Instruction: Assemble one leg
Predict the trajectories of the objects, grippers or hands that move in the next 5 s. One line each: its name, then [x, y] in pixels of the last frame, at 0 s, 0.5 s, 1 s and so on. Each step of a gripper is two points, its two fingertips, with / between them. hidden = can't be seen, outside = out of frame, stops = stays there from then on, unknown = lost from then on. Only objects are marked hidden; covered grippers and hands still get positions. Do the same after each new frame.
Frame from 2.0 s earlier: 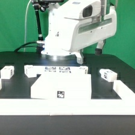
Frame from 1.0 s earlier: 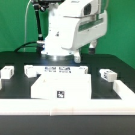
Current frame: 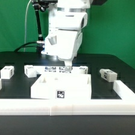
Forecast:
white square tabletop: [63, 86] [63, 86] [63, 86] [63, 86] [63, 87] [65, 87] [75, 88] [80, 89] [92, 91] [95, 92] [95, 92]
gripper: [69, 71]/[72, 64] [68, 75]/[69, 68] [65, 83]/[67, 75] [64, 82]/[66, 77] [65, 79]/[65, 79] [65, 79]/[65, 78] [69, 81]/[68, 80] [77, 82]/[76, 82] [86, 85]/[86, 84] [87, 85]/[87, 83] [89, 88]/[85, 81]

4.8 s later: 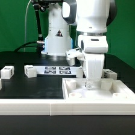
gripper: [88, 88]/[86, 81] [90, 86]/[87, 78] [98, 68]/[97, 63] [97, 69]/[103, 65] [102, 71]/[115, 68] [104, 71]/[121, 69] [103, 70]/[120, 69] [105, 71]/[121, 69] [104, 73]/[119, 72] [102, 76]/[117, 74] [105, 76]/[114, 75]

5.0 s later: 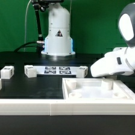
white table leg with tags: [109, 75] [108, 74] [108, 60] [110, 52] [112, 54] [115, 56] [117, 58] [117, 62] [119, 70] [122, 77] [123, 79]
gripper: [105, 76]/[114, 75] [106, 76]/[113, 75] [107, 60]/[114, 59] [108, 53]/[116, 53] [108, 50]/[116, 50] [108, 54]/[117, 54] [113, 54]/[123, 53] [111, 58]/[121, 57] [114, 67]/[124, 66] [118, 72]/[128, 71] [119, 73]/[129, 72]

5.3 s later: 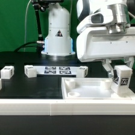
gripper: [116, 77]/[126, 76] [116, 79]/[126, 78] [110, 80]/[132, 77] [110, 74]/[132, 72] [109, 76]/[131, 74] [110, 75]/[132, 71] [112, 75]/[131, 72] [116, 74]/[127, 73] [115, 74]/[127, 74] [117, 73]/[127, 75] [111, 73]/[133, 76]

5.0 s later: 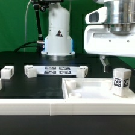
gripper: [111, 73]/[133, 76] [112, 73]/outside [114, 76]/outside [113, 78]/[132, 75] [118, 77]/[127, 76] [116, 77]/[127, 77] [115, 77]/[128, 78] [117, 77]/[128, 78] [110, 75]/outside [110, 77]/outside [112, 78]/[134, 76]

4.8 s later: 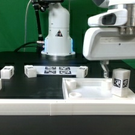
gripper: [111, 78]/[134, 76] [115, 78]/[130, 76] [117, 78]/[127, 77] [115, 77]/[128, 78] [116, 77]/[127, 79] [116, 77]/[128, 79] [109, 76]/outside [108, 78]/[134, 77] [109, 79]/[131, 77] [115, 78]/[126, 77] [115, 78]/[127, 78]

